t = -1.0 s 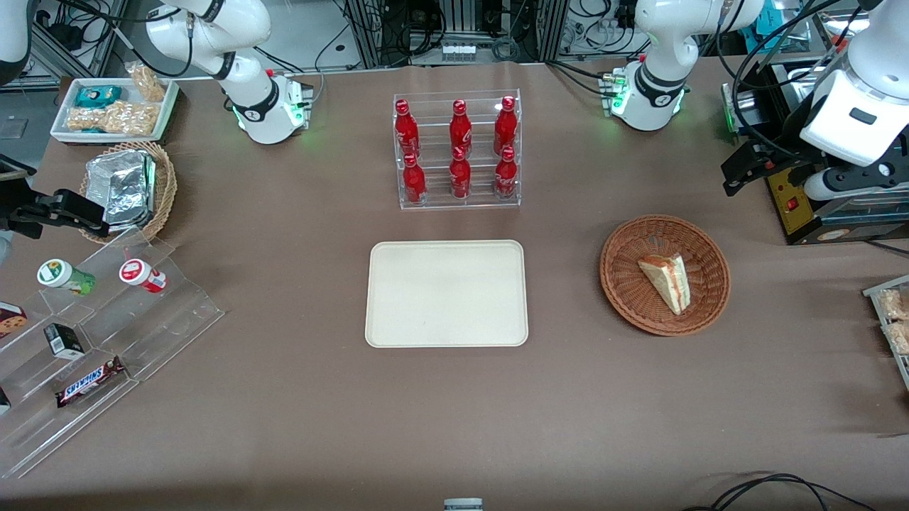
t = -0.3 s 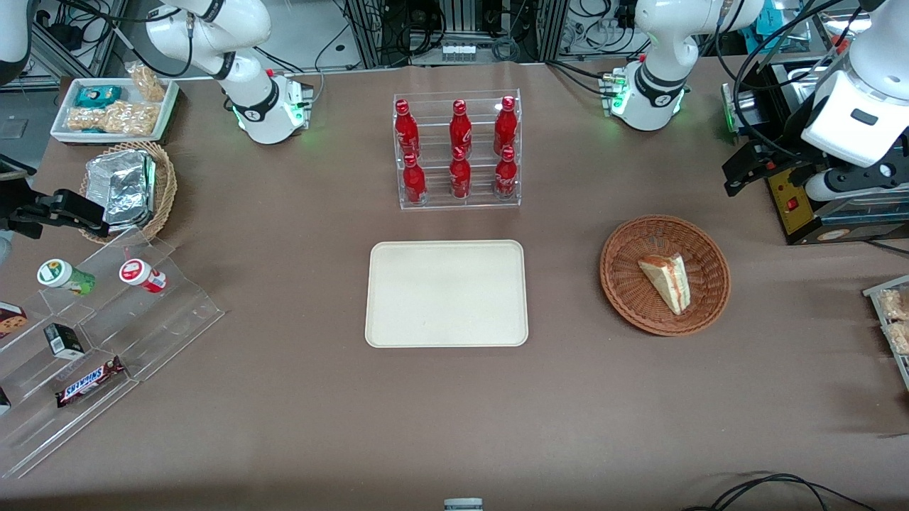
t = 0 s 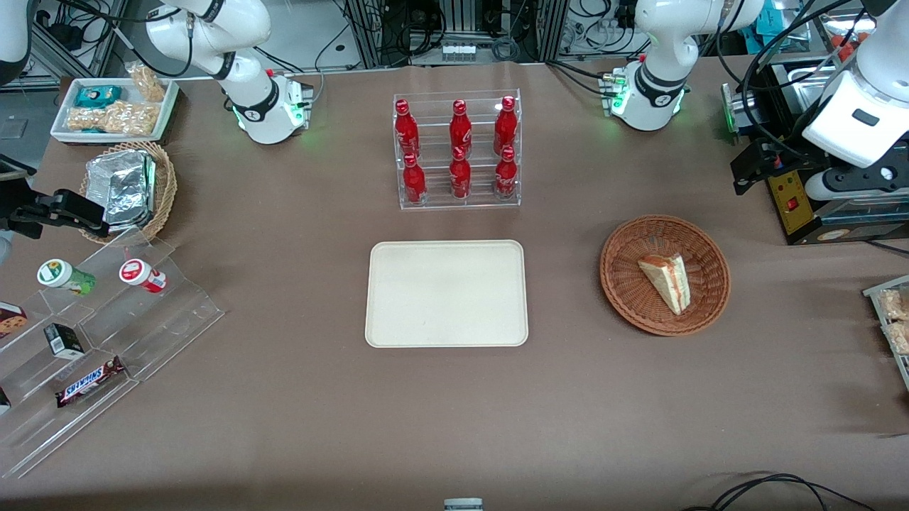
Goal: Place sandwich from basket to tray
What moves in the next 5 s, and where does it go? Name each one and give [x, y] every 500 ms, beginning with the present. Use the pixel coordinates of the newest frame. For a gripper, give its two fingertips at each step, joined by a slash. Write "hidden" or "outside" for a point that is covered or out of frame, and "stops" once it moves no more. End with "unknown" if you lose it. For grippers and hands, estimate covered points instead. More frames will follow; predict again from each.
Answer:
triangular sandwich: [668, 280] [668, 280] [668, 280] [668, 280] [669, 282] [647, 274] [518, 263] [469, 275] [450, 280] stops
gripper: [740, 190]/[802, 184] [714, 207]/[768, 203] [665, 264]/[703, 251] [657, 279]/[686, 257] [660, 277]/[675, 266] [659, 260]/[666, 256] [516, 237]/[522, 236] [461, 259]/[468, 258] [439, 271]/[471, 267] [558, 268]/[606, 256] [723, 239]/[776, 224]

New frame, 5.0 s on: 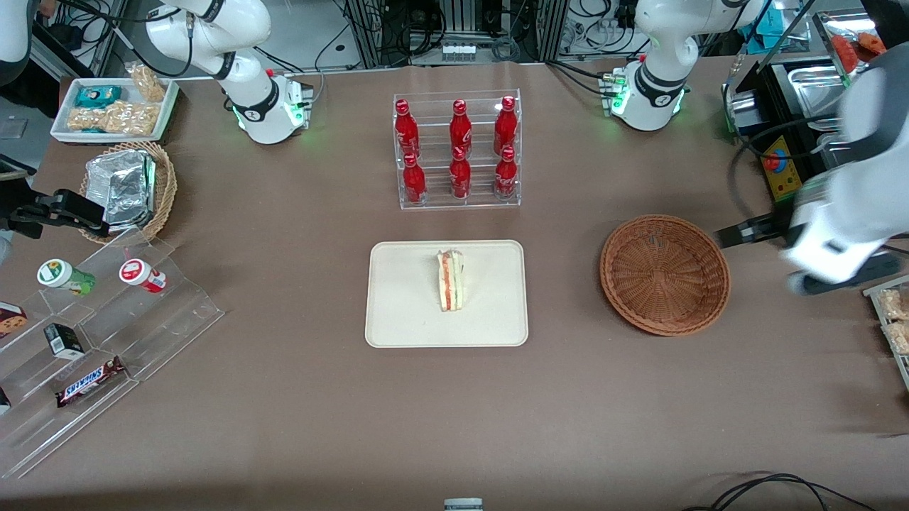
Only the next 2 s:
gripper: [722, 239]/[774, 224] [763, 172]/[822, 160] [755, 159]/[817, 149] [758, 159]/[820, 150] [748, 193]/[809, 187]

